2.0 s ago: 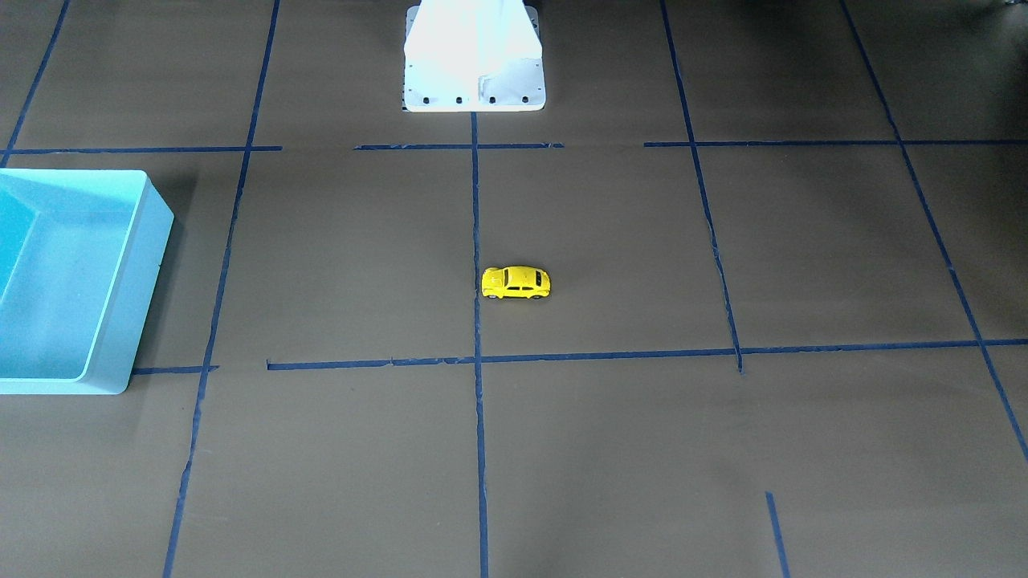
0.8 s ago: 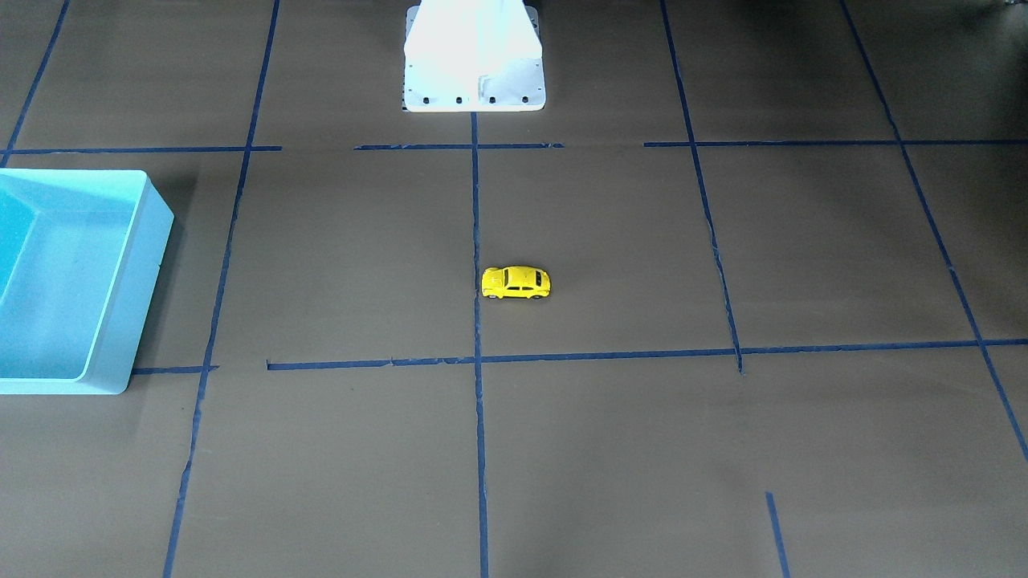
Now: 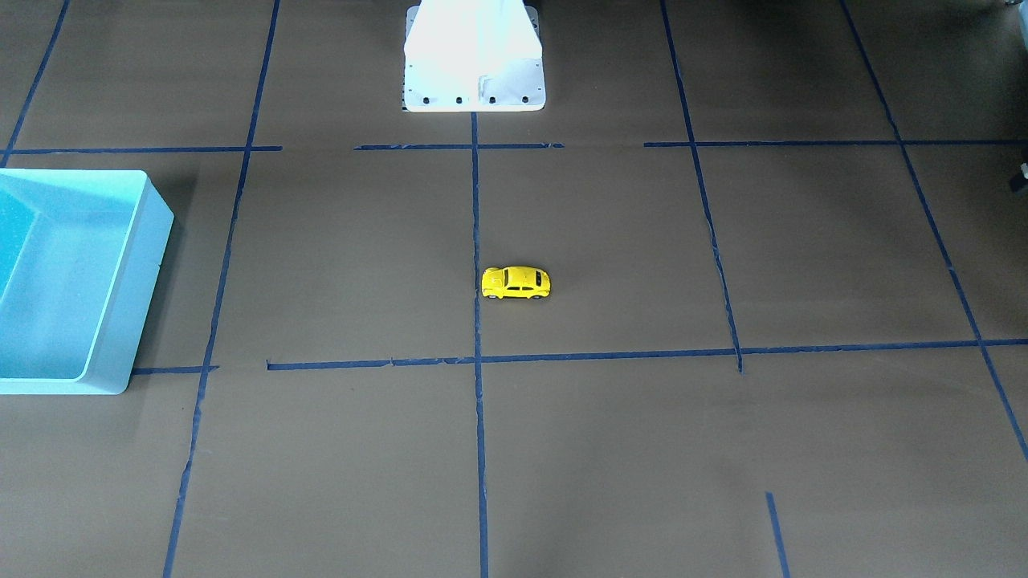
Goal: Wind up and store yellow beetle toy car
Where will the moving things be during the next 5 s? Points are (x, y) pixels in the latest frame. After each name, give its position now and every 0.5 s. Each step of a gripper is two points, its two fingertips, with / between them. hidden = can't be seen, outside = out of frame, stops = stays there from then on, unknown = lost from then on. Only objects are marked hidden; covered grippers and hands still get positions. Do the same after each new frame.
robot's left gripper: outside/(1022, 188) (938, 222)/(873, 189) (686, 220)/(647, 168) (528, 220)/(504, 170) (448, 230)/(427, 178) (453, 236)/(446, 185) (469, 263)/(476, 214) (485, 292)/(492, 243) (490, 308)/(494, 260) (494, 308)/(496, 261) (493, 300)/(495, 273)

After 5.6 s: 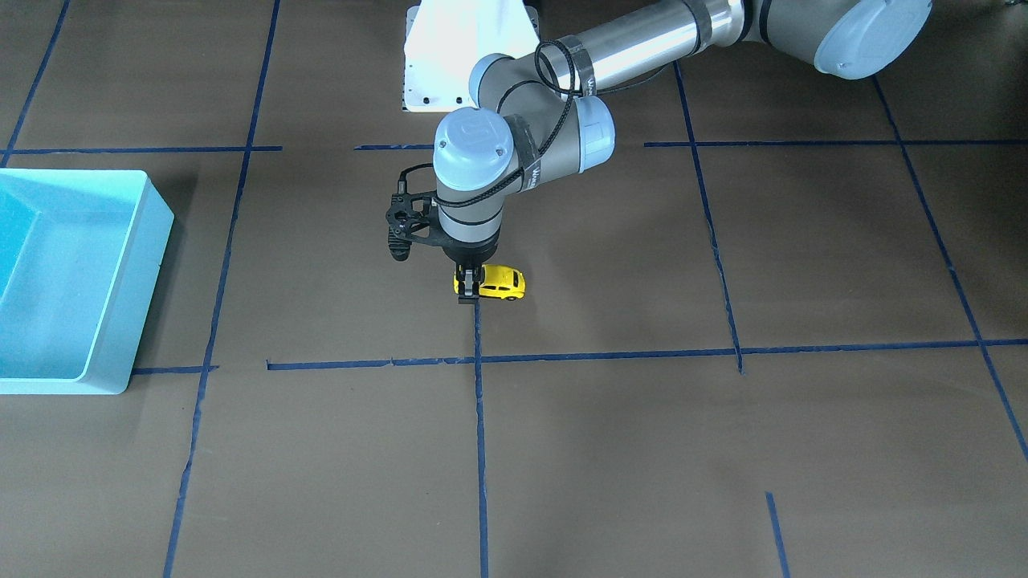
yellow beetle toy car: (490, 283) (485, 284) (480, 286) (476, 287) (481, 287) (488, 287) (497, 285) (508, 284) (523, 282) (538, 280) (554, 278)
robot's left gripper: (468, 300)/(469, 272) (449, 294)/(449, 266) (450, 302)/(451, 274) (454, 305)/(454, 278) (459, 306)/(459, 278) (465, 306)/(465, 279) (474, 305)/(474, 278) (485, 303)/(484, 276) (496, 302)/(496, 275) (515, 296)/(513, 269) (533, 297)/(532, 271)

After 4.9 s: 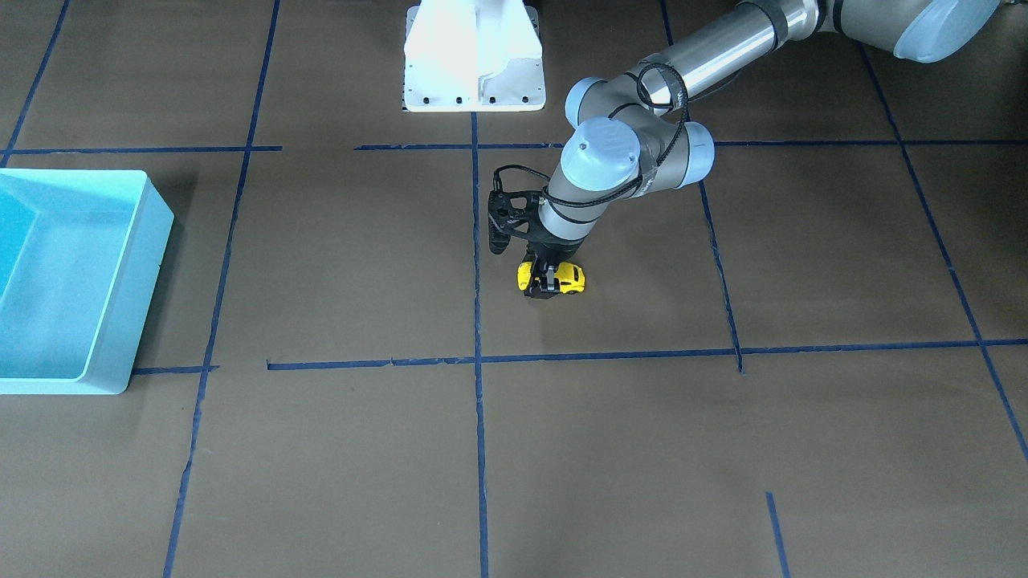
yellow beetle toy car: (551, 278) (568, 279) (582, 279) (588, 278) (594, 278) (474, 273) (359, 271) (254, 271) (207, 271) stops
robot's left gripper: (530, 296)/(528, 270) (547, 297)/(545, 271) (562, 297)/(560, 271) (572, 297)/(569, 270) (573, 296)/(571, 268) (576, 304)/(574, 257) (576, 304)/(574, 257) (577, 305)/(575, 257) (581, 304)/(578, 255) (653, 317)/(636, 264) (768, 332)/(732, 277)

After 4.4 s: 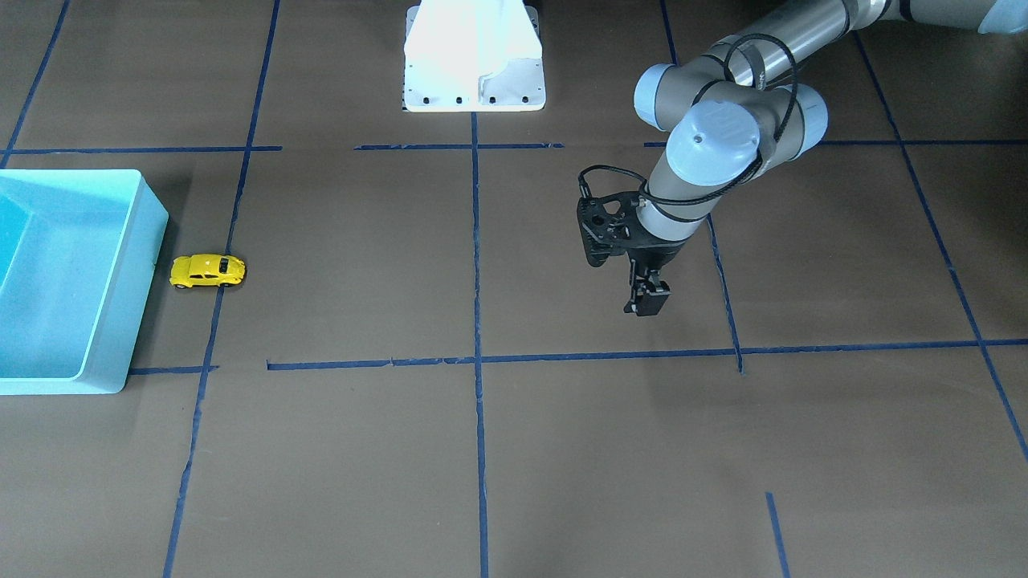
robot's left gripper: (629, 311)/(616, 259) (753, 333)/(718, 278) (870, 335)/(819, 284) outside/(993, 261) outside outside stops
robot's right gripper: outside outside outside outside (7, 198)/outside (100, 196)/(40, 250) (175, 197)/(142, 254) (186, 220)/(173, 276) (198, 228)/(191, 282) (205, 229)/(198, 282) (207, 235)/(196, 286)

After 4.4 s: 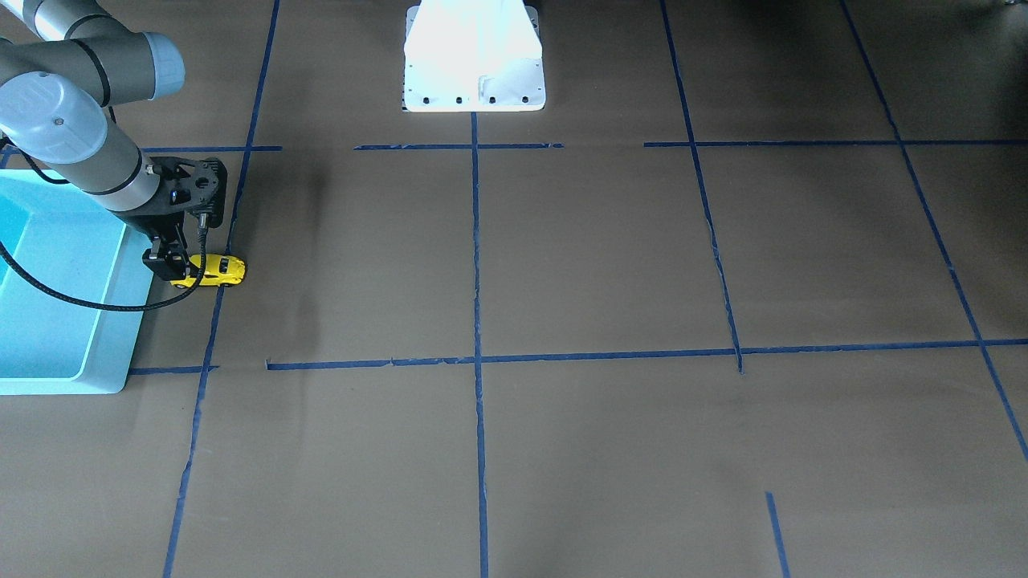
yellow beetle toy car: (207, 271) (207, 271) (207, 271) (207, 271) (207, 271) (200, 258) (188, 236) (176, 214) (123, 230) (64, 250) (20, 267)
robot's right gripper: (205, 228)/(199, 281) (205, 234)/(195, 286) (211, 236)/(201, 286) (208, 242)/(198, 292) (210, 248)/(200, 298) (217, 263)/(212, 289) (223, 253)/(219, 277) (191, 214)/(181, 240) (60, 202)/(48, 230) (17, 220)/(7, 247) (27, 267)/(16, 293)

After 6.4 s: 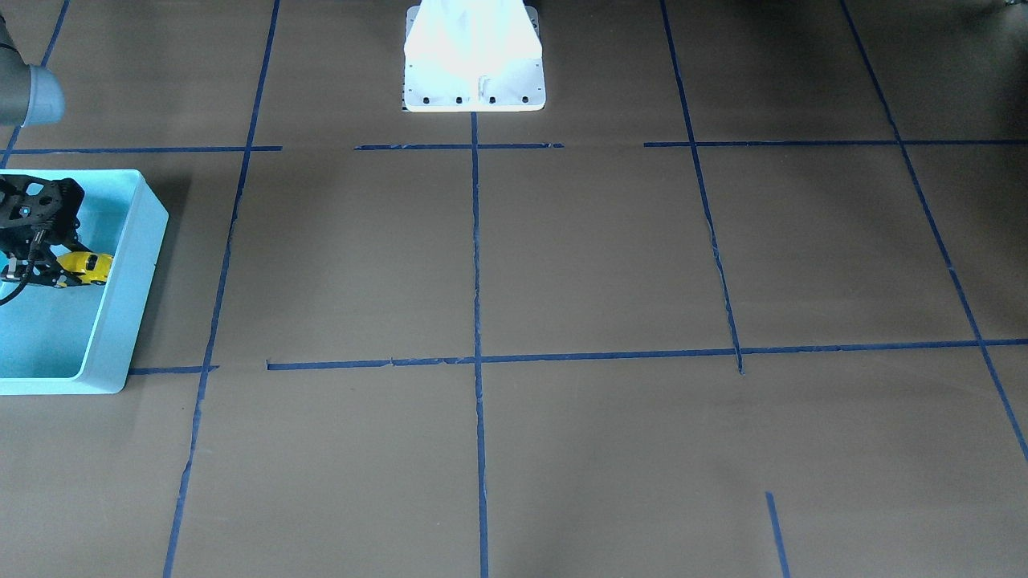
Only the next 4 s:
robot's right gripper: (90, 267)/(81, 292) (90, 253)/(70, 301) (60, 240)/(32, 291) outside outside outside outside outside outside

